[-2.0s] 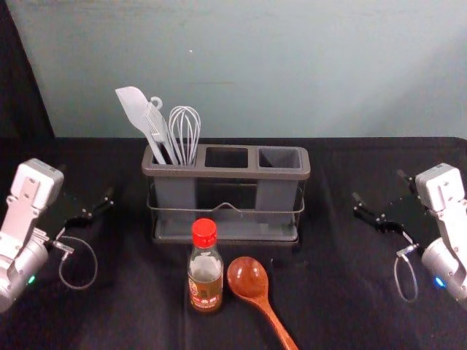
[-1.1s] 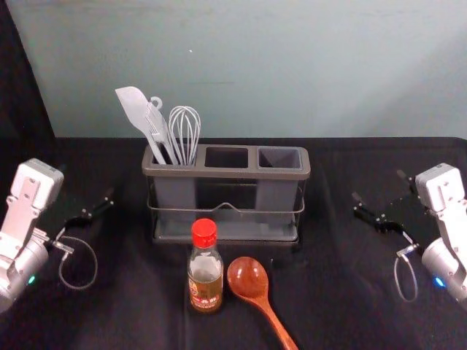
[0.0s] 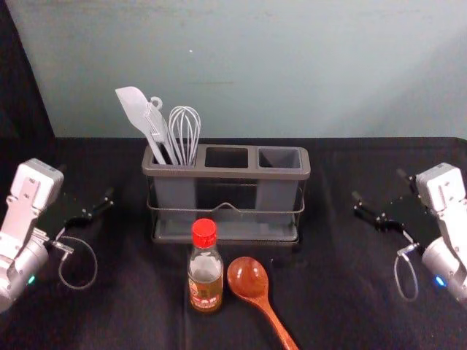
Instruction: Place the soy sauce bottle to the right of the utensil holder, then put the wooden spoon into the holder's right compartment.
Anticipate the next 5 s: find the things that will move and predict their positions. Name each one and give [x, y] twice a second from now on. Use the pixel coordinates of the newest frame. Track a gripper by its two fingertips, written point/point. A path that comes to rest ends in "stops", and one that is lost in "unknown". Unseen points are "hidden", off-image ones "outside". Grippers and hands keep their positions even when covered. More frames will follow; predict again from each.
soy sauce bottle with red cap: [204, 268] [204, 268] [204, 268] [204, 268] [204, 268] [204, 268] [204, 268] [204, 268] [202, 269] [250, 256] [311, 238]
robot's right gripper: [355, 194]/[396, 171] [365, 187]/[411, 161] [345, 227]/[386, 193] [274, 257]/[305, 215] [218, 263]/[245, 217] [191, 265]/[216, 219] [187, 260]/[212, 214] [190, 251]/[207, 222] [195, 246]/[204, 228] [211, 243]/[221, 224] [327, 242]/[339, 225]

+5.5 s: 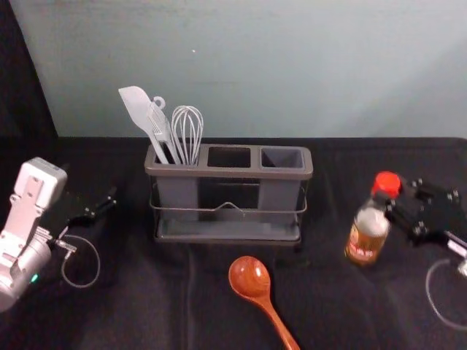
soy sauce bottle with red cap: [372, 220] [351, 202] [332, 187] [326, 188] stops
robot's right gripper: [373, 194]/[387, 182] [348, 163]/[362, 152] [333, 159]/[346, 149] [328, 160]/[340, 150] [326, 160]/[342, 148] [319, 167]/[350, 143] [328, 157]/[365, 129] [311, 171]/[347, 132] [237, 241]/[268, 197] [217, 296]/[249, 257] [232, 293]/[267, 261]

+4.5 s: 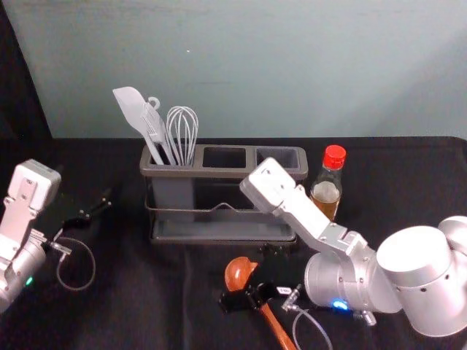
wooden spoon: [260, 300] [260, 300] [260, 300] [260, 300] [260, 300] [259, 301] [257, 294] [259, 248] [279, 171] [287, 111] [272, 80]
robot's right gripper: [217, 296]/[249, 257] [232, 293]/[267, 261] [228, 294]/[263, 264] [227, 295]/[261, 265] [224, 297]/[257, 266] [224, 296]/[257, 266] [227, 294]/[255, 268] [218, 227]/[251, 193] [246, 138]/[290, 103] [257, 73]/[302, 41] [241, 41]/[282, 12]

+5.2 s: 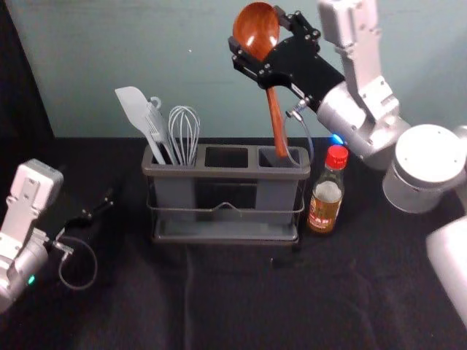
wooden spoon: [266, 68] [259, 71] [265, 94] [277, 113] [282, 129] [284, 145] [282, 156] [279, 161] [277, 162] [269, 158] [266, 157]
robot's right gripper: [231, 40]/[270, 12] [225, 46]/[263, 19] [232, 69]/[268, 43] [250, 85]/[286, 59] [263, 106]/[298, 79] [268, 124]/[302, 99] [262, 135]/[295, 109] [259, 141]/[292, 115] [259, 144]/[291, 118] [257, 148]/[295, 119] [257, 148]/[295, 118]

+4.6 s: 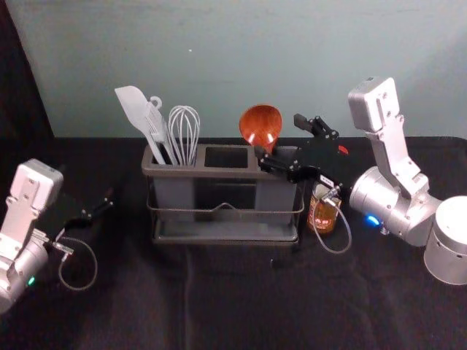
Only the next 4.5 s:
robot's right gripper: [257, 148]/[295, 119] [257, 147]/[296, 117] [281, 153]/[326, 124] [310, 202]/[361, 177] [316, 234]/[367, 217] [319, 234]/[367, 219] [322, 232]/[370, 218] stops

